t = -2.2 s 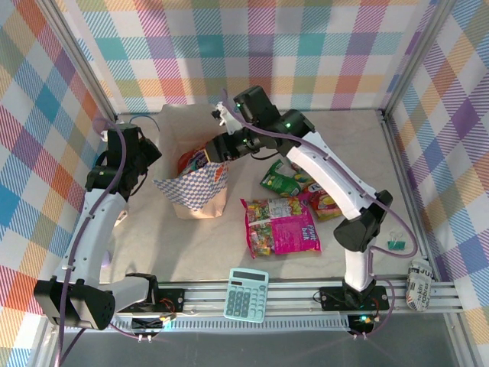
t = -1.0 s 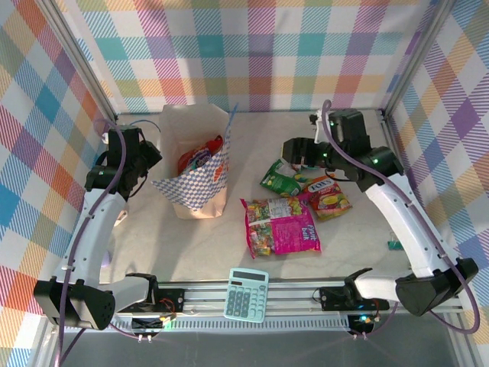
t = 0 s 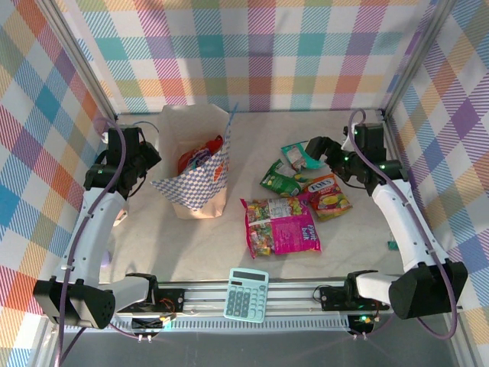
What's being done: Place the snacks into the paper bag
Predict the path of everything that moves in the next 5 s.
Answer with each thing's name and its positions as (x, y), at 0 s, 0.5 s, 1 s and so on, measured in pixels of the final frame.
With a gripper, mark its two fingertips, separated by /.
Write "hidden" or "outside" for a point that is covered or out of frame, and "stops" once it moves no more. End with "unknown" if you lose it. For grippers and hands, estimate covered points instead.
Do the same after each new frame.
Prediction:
teal snack pouch: (303, 156) (303, 156) (303, 156) (303, 156) (303, 156) (303, 156) (302, 155) (300, 153) (301, 150) (302, 141) (300, 133)
robot's left gripper: (144, 156)/(150, 152) (142, 158)/(148, 154) (140, 158)/(146, 153) (139, 160)/(146, 156) (141, 160)/(150, 154) (144, 155)/(153, 149) (144, 155)/(154, 148) (140, 149)/(155, 140) (133, 140)/(146, 131) (132, 141)/(140, 134) (131, 146)/(138, 140)
robot's right gripper: (309, 149)/(329, 163) (311, 157)/(329, 173) (306, 154)/(324, 170) (301, 155)/(317, 170) (300, 155)/(317, 170) (301, 154)/(317, 170) (301, 155)/(313, 169) (303, 156)/(306, 160) (305, 157)/(308, 160) (304, 145)/(306, 147) (304, 132)/(307, 134)

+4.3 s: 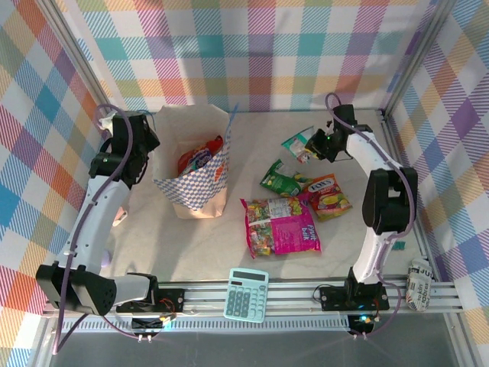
teal snack pouch: (303, 144) (301, 136) (299, 128) (297, 119) (286, 120) (274, 120) (263, 121) (263, 120) (249, 118) (232, 116) (215, 113)
robot's left gripper: (135, 141)/(145, 133) (131, 143)/(139, 137) (131, 149)/(138, 143) (136, 151)/(143, 145) (137, 154)/(144, 148) (139, 155)/(145, 149) stops
robot's right gripper: (306, 150)/(309, 152) (302, 138)/(305, 140) (302, 130)/(306, 131) (303, 129)/(307, 130) (296, 129)/(300, 130) (279, 127)/(283, 127) (270, 132)/(274, 132) (272, 131)/(277, 130) (256, 133)/(260, 132) (233, 134)/(237, 132) (222, 123)/(226, 122)

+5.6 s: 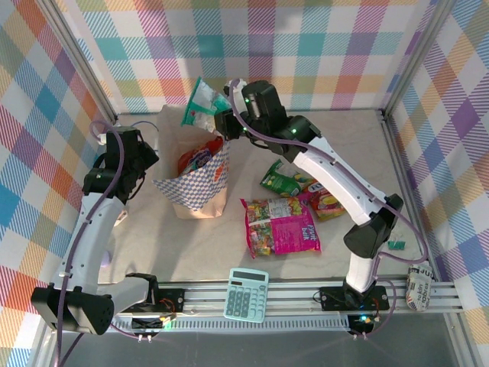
teal snack pouch: (207, 109) (198, 114) (196, 120) (194, 127) (192, 143) (188, 157) stops
robot's left gripper: (140, 155)/(145, 150) (140, 155)/(146, 151) (140, 155)/(146, 151) (140, 155)/(146, 151) (140, 155)/(145, 151) (140, 155)/(145, 151) (138, 161)/(144, 157) (135, 164)/(141, 160) (138, 164)/(143, 160) stops
robot's right gripper: (216, 119)/(220, 118) (205, 123)/(209, 122) (201, 129)/(204, 128) (201, 133)/(205, 133) (196, 132)/(208, 130) (196, 138)/(208, 135) (215, 146)/(228, 142) (244, 149)/(265, 142) (274, 150)/(299, 148) (299, 158)/(326, 166) (319, 171)/(340, 188)

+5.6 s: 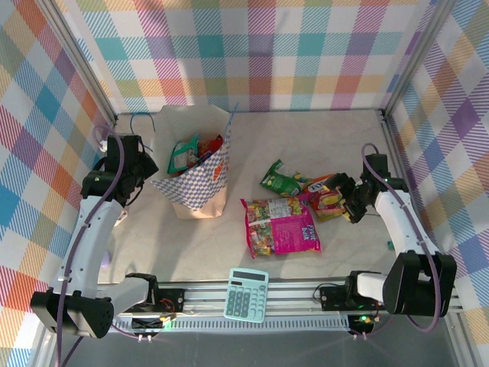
orange snack packet: (327, 197) (327, 197) (327, 197) (327, 197) (327, 197) (327, 197) (326, 195) (333, 193) (335, 177) (328, 160) (320, 148)
robot's left gripper: (139, 167)/(146, 162) (139, 167)/(146, 163) (139, 167)/(146, 162) (139, 166)/(146, 162) (140, 166)/(147, 161) (139, 167)/(147, 162) (140, 166)/(147, 162) (140, 166)/(147, 162) (140, 164)/(148, 159) (138, 157)/(149, 151) (132, 146)/(152, 136)
robot's right gripper: (327, 189)/(343, 211) (325, 194)/(339, 217) (323, 194)/(338, 216) (323, 194)/(336, 214) (324, 200)/(335, 216) (328, 204)/(335, 215) (332, 204)/(335, 207) (341, 202)/(344, 204) (343, 186)/(346, 188) (336, 168)/(339, 170) (330, 159)/(333, 160)

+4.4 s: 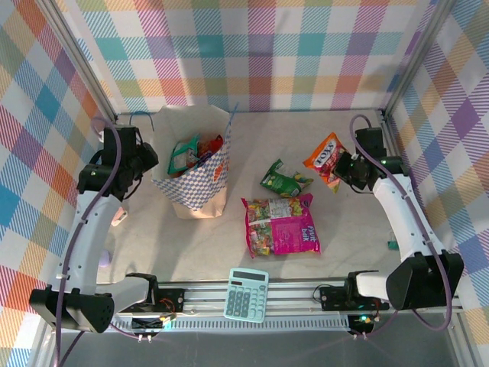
orange snack packet: (329, 161) (322, 150) (308, 138) (283, 130) (258, 122) (230, 111) (206, 108) (194, 112) (184, 120) (184, 133) (182, 139)
robot's left gripper: (139, 159)/(149, 153) (133, 147)/(152, 138) (129, 146)/(147, 136) (130, 143)/(140, 135) (127, 146)/(136, 139) (126, 147)/(133, 141) (127, 153)/(134, 147) (125, 156)/(132, 150) stops
robot's right gripper: (338, 171)/(340, 172) (331, 160)/(334, 162) (319, 148)/(322, 149) (303, 138)/(306, 138) (272, 130)/(275, 129) (244, 117)/(247, 117) (220, 114)/(223, 113) (204, 118)/(206, 117) (195, 124)/(197, 123) (196, 137)/(198, 136) (195, 142)/(197, 141)

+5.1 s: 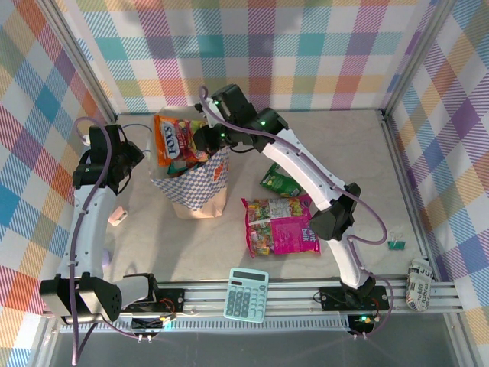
orange snack packet: (182, 141) (185, 157) (186, 161) (189, 166) (192, 171) stops
robot's left gripper: (125, 157)/(132, 151) (127, 157)/(134, 151) (129, 157)/(135, 151) (129, 157)/(137, 151) (129, 158)/(137, 151) (129, 158)/(138, 150) (130, 158)/(139, 150) (131, 158)/(139, 151) (133, 158)/(141, 151) (134, 159)/(143, 153) (135, 160)/(144, 154)
robot's right gripper: (195, 143)/(197, 142) (198, 158)/(200, 157) (199, 164)/(202, 163) (202, 164)/(204, 163) (198, 164)/(207, 161) (199, 160)/(207, 156) (205, 153)/(215, 148) (226, 157)/(240, 150) (276, 151)/(293, 151) (295, 159)/(315, 167) (304, 163)/(323, 175)

